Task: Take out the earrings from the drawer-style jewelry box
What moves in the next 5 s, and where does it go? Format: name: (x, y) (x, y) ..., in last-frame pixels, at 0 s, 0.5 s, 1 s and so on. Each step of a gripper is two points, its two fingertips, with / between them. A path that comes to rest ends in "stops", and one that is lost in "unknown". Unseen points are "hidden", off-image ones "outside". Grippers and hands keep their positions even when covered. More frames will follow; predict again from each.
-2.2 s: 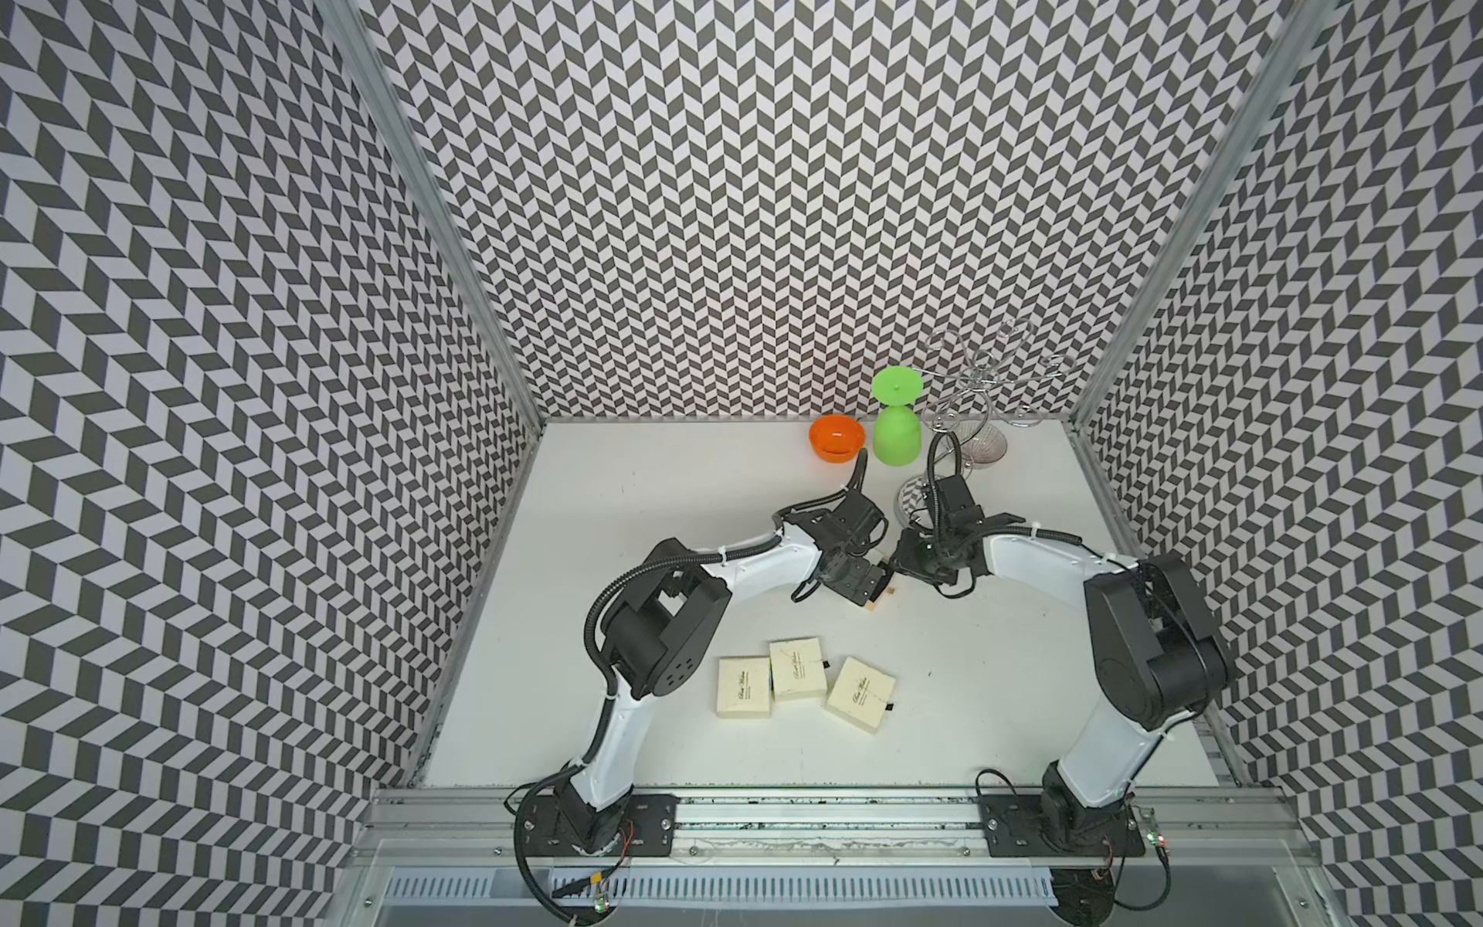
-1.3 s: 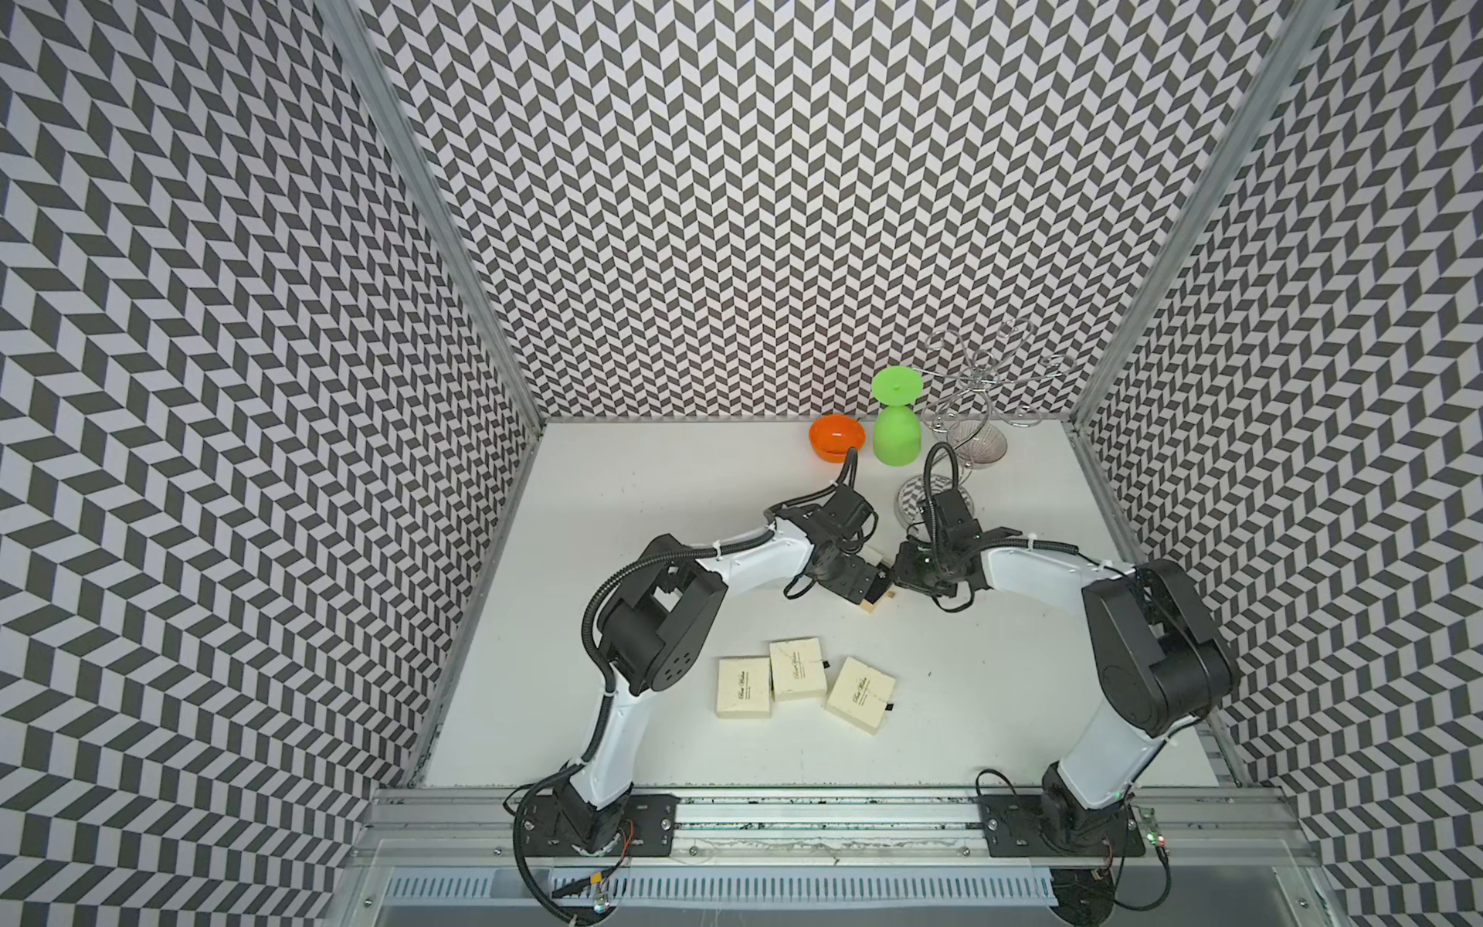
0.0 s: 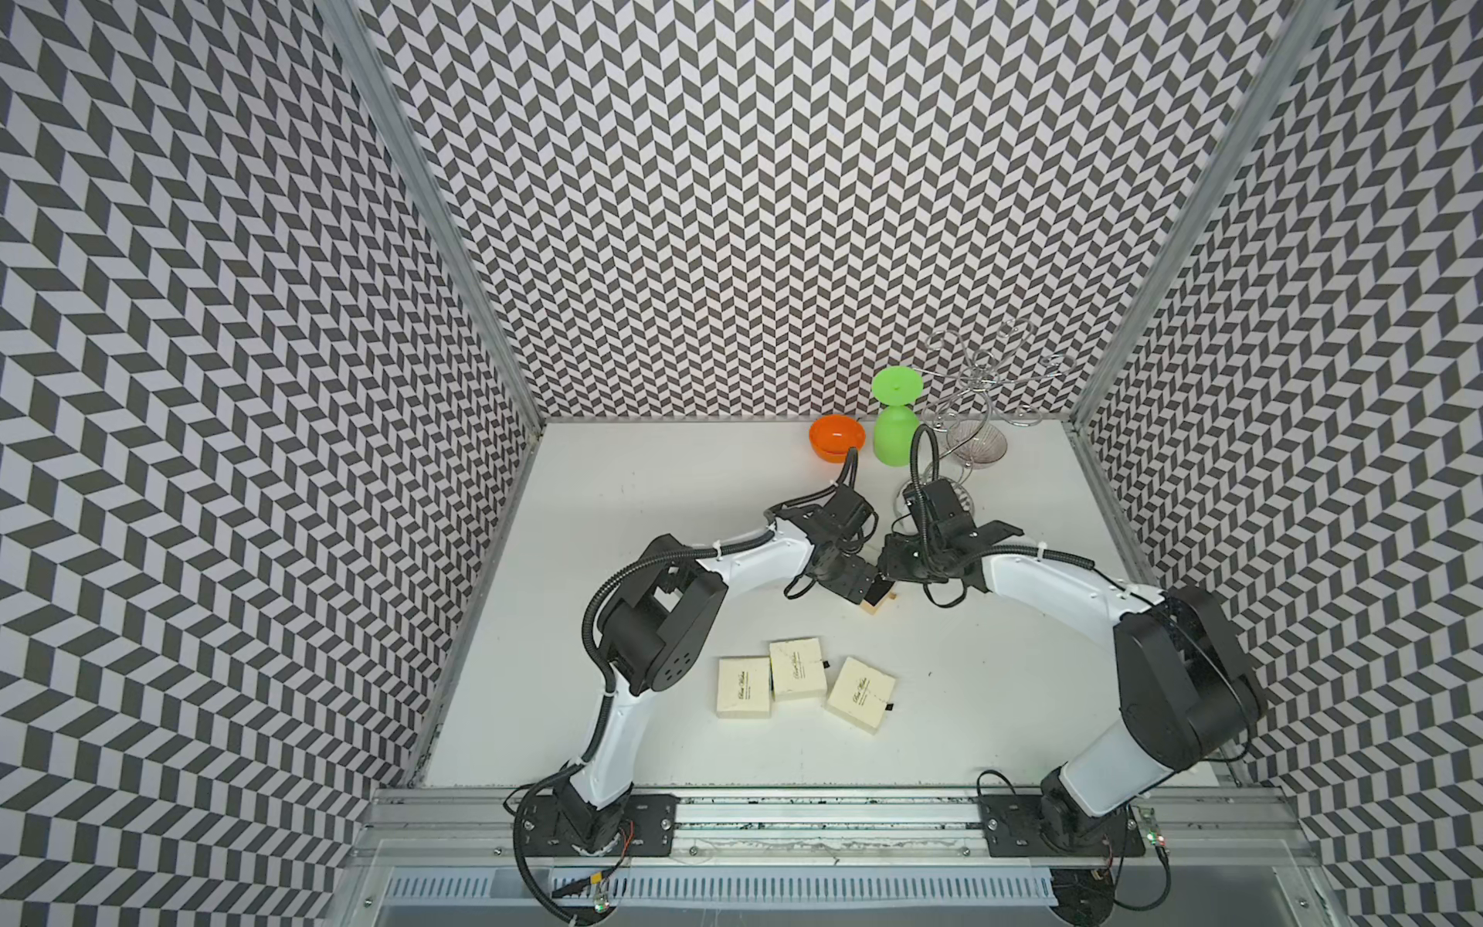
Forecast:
robot's right gripper: (881, 561)/(896, 563) (883, 575)/(895, 577) (879, 573)/(891, 575) (885, 573)/(887, 573) (888, 567)/(890, 567) (918, 556)/(920, 557) (926, 575)/(937, 579) (905, 566)/(919, 571) (877, 566)/(891, 568) (873, 578)/(887, 577) (876, 583)/(890, 581)

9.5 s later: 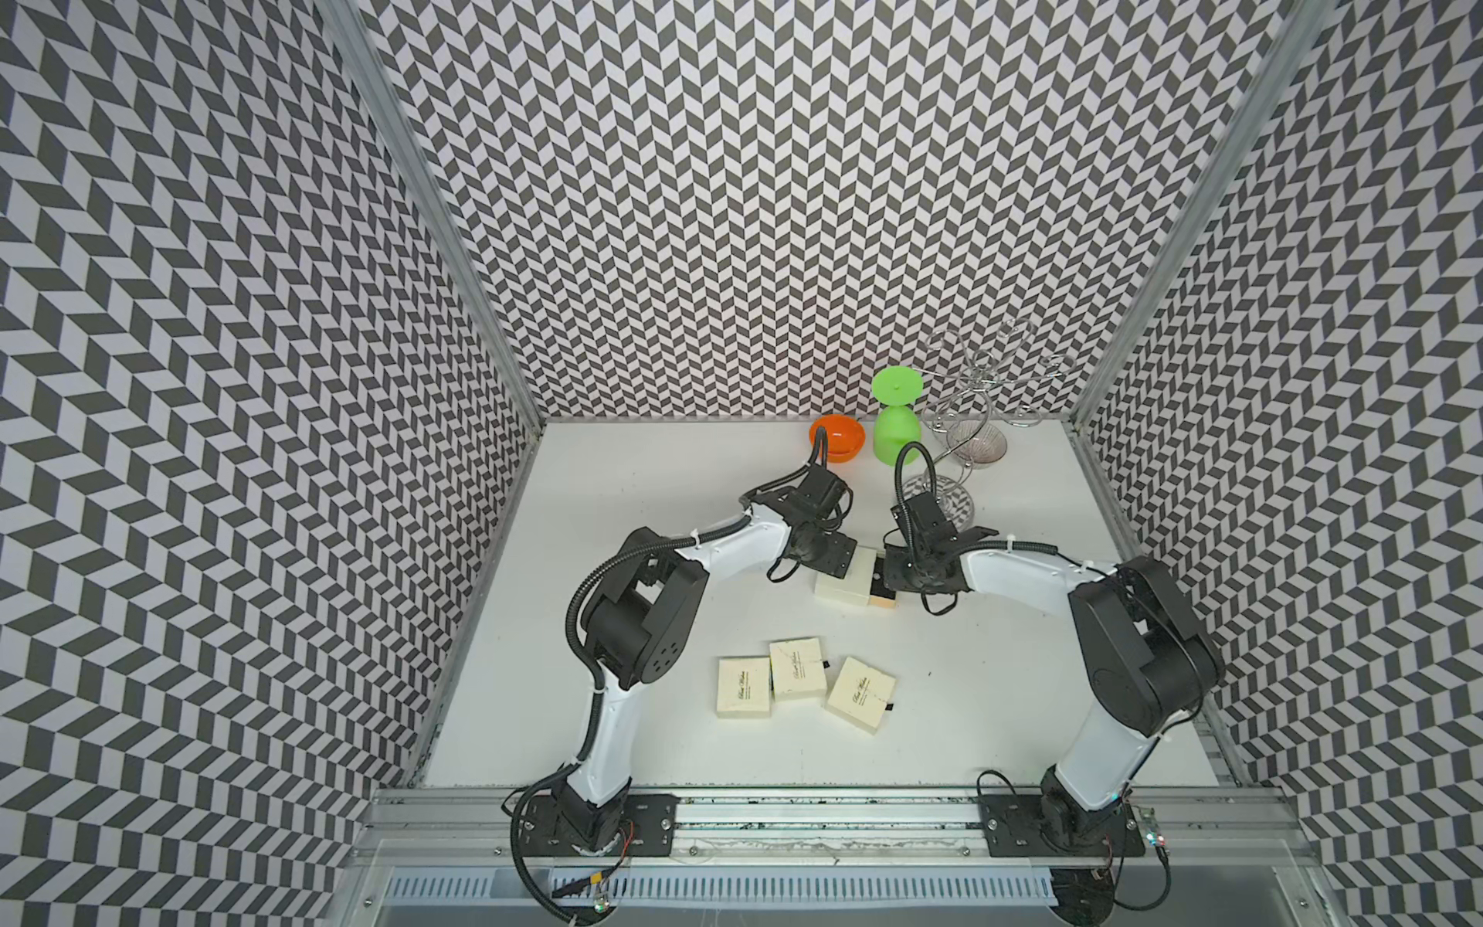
robot's right gripper: (894, 574)/(911, 576) (902, 576)/(919, 579) (908, 571)/(925, 574) (885, 564)/(902, 565) (879, 576)/(895, 576) (877, 577)/(891, 577) (880, 572)/(883, 572) (909, 554)/(912, 554) (949, 581)/(954, 583) (940, 578)/(954, 582) (914, 579)/(928, 581)

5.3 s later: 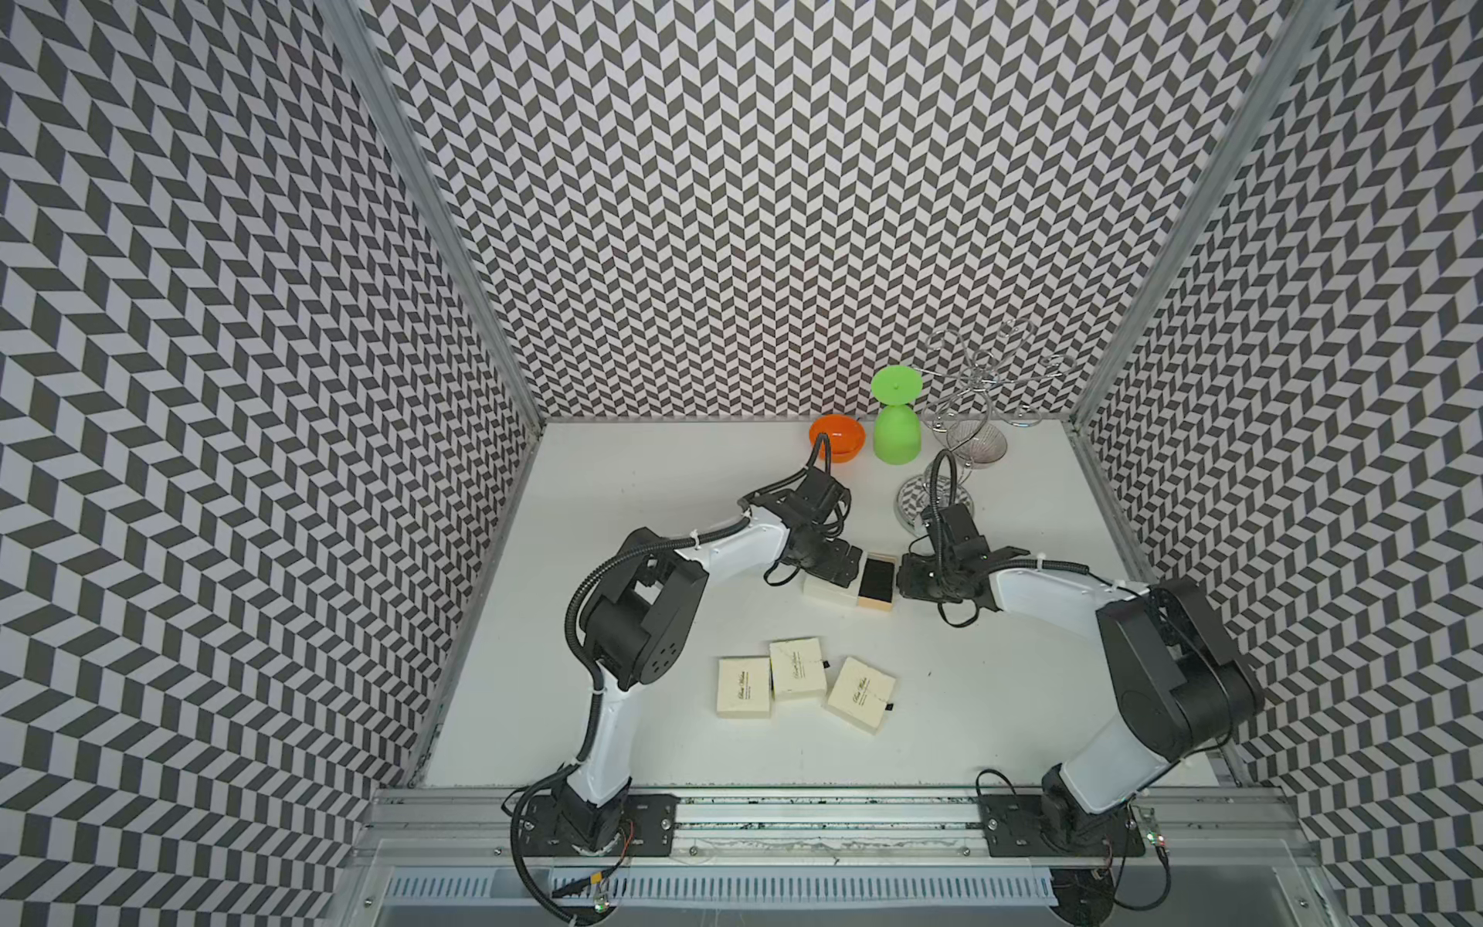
cream drawer-style jewelry box: (848, 579) (825, 579) (816, 552) stops
cream drawer-style jewelry box: (862, 693) (862, 693) (862, 693) (862, 693) (862, 693) (861, 693) (849, 673) (833, 619) (836, 606) stops
cream drawer-style jewelry box: (797, 670) (797, 670) (797, 670) (797, 670) (797, 670) (797, 670) (788, 660) (772, 645) stops
robot's left gripper: (815, 559)/(858, 575) (811, 556)/(853, 571) (800, 522)/(847, 530) (784, 529)/(836, 545) (836, 589)/(879, 627) (834, 613)/(875, 651) (827, 618)/(867, 649) (801, 591)/(845, 613) (813, 587)/(854, 603) stops
robot's right gripper: (894, 580)/(908, 582) (856, 577)/(869, 579) (845, 537)/(857, 540) (875, 548)/(890, 550) (889, 649)/(907, 649) (889, 702)/(907, 701) (863, 689)/(878, 690) (849, 610)/(864, 613) (857, 593)/(872, 595) (867, 607)/(878, 610) (863, 603)/(871, 605)

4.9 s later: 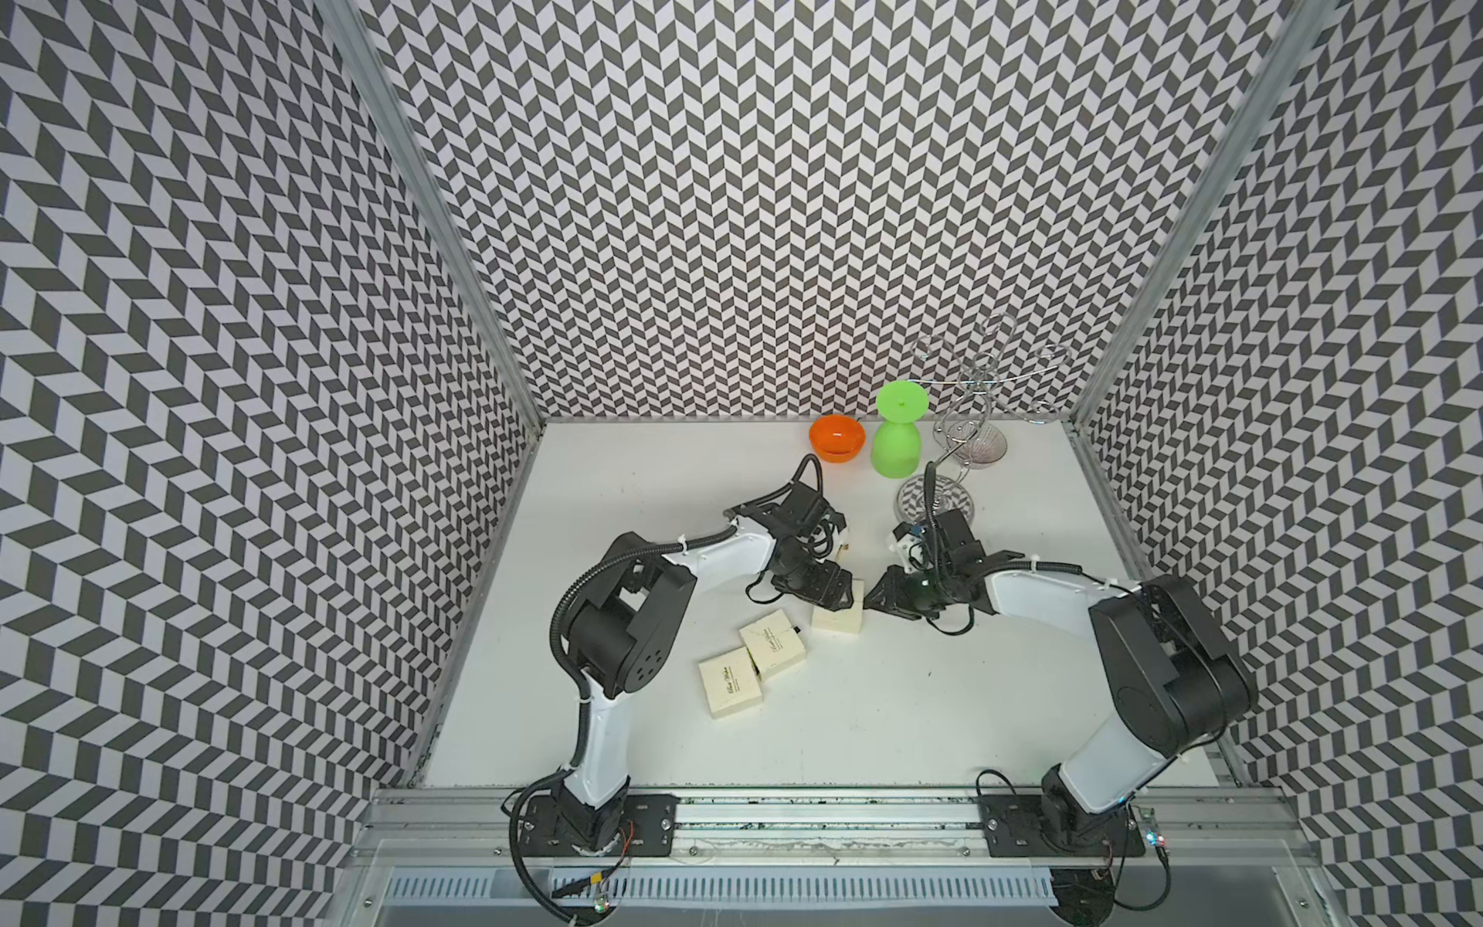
robot's right gripper: (863, 603)/(871, 605) (864, 603)/(867, 604) (877, 602)/(878, 602) (898, 608)/(902, 609) (879, 558)/(891, 559) (870, 584)/(882, 584) (873, 594)/(885, 594) (866, 597)/(879, 596) (869, 597)/(874, 596) (875, 580)/(879, 580) (908, 578)/(914, 579)

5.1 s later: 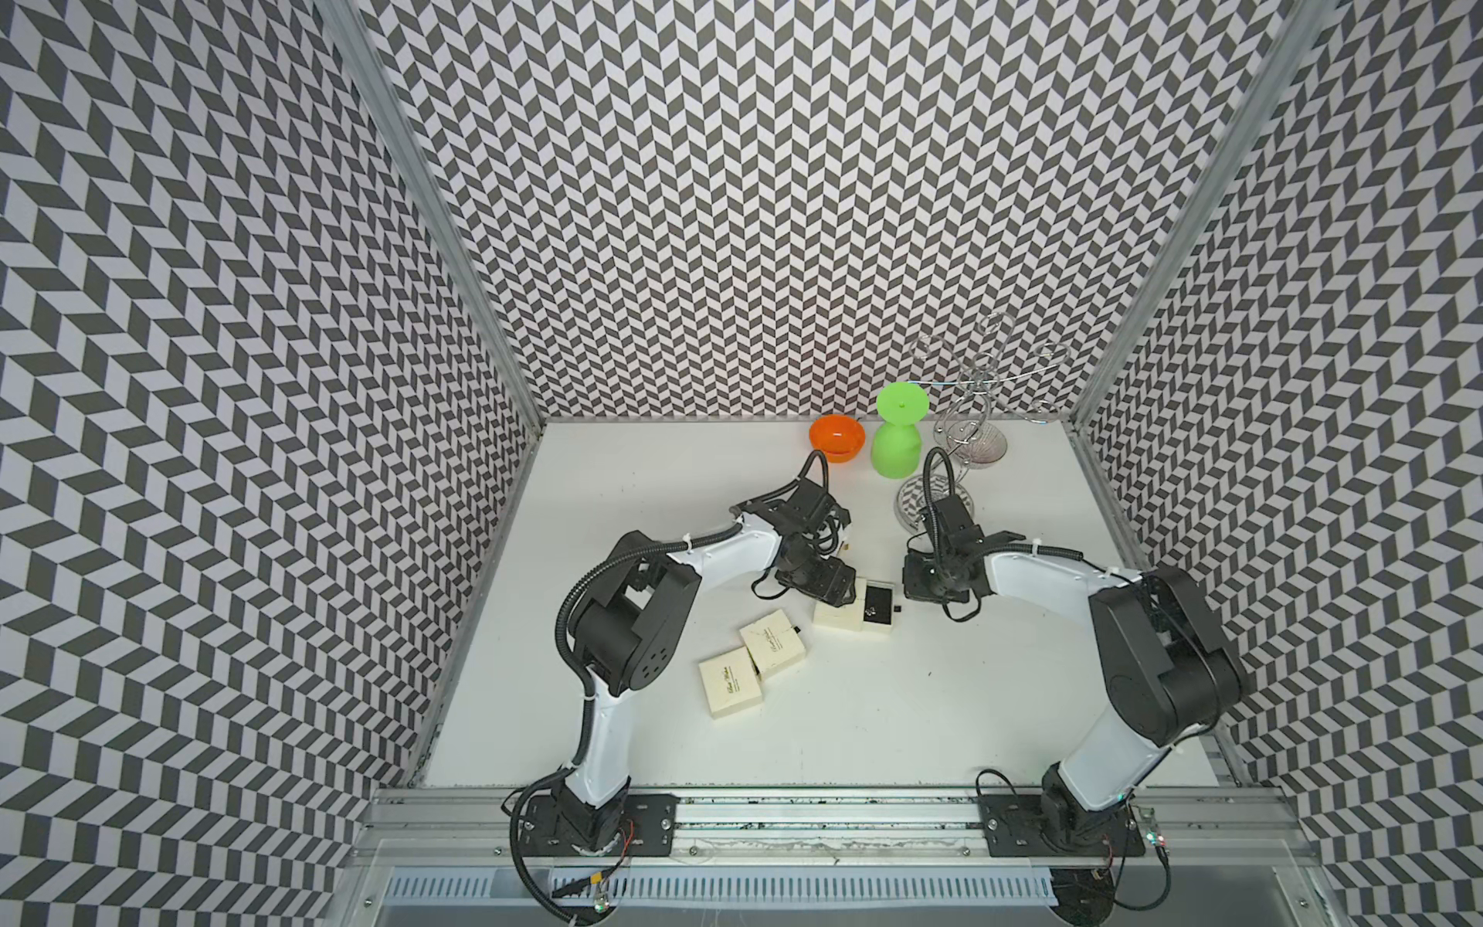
robot's right gripper: (909, 587)/(916, 588) (907, 576)/(921, 577) (871, 601)/(885, 600) (869, 610)/(885, 608) (865, 611)/(881, 608) (864, 615)/(874, 613) (866, 611)/(868, 611) (879, 601)/(880, 601) (886, 579)/(888, 580) (913, 574)/(918, 576) (917, 579)/(925, 582)

